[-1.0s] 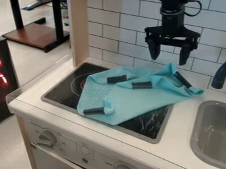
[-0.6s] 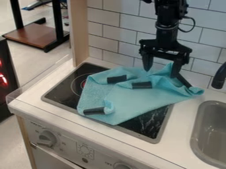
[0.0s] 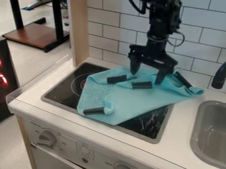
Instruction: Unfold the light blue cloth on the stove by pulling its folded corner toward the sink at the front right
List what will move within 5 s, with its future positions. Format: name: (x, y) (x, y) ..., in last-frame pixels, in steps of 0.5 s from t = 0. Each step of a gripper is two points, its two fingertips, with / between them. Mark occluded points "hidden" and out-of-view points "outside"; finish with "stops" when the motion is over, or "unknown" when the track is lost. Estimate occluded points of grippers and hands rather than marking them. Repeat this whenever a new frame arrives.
light blue cloth: (132, 92) (132, 92) (132, 92) (132, 91) (132, 91) (132, 90) (132, 91) (132, 93) (135, 99) (139, 105) (142, 107)
black robot gripper: (133, 74)/(157, 84) (129, 81)/(152, 91) (126, 85)/(144, 93) (128, 87)/(137, 91) (131, 87)/(135, 89) (133, 82)/(138, 84) (142, 84)/(148, 86) (161, 96)/(167, 98) (183, 112)/(190, 115) (192, 125)/(200, 129) (188, 121)/(206, 128)

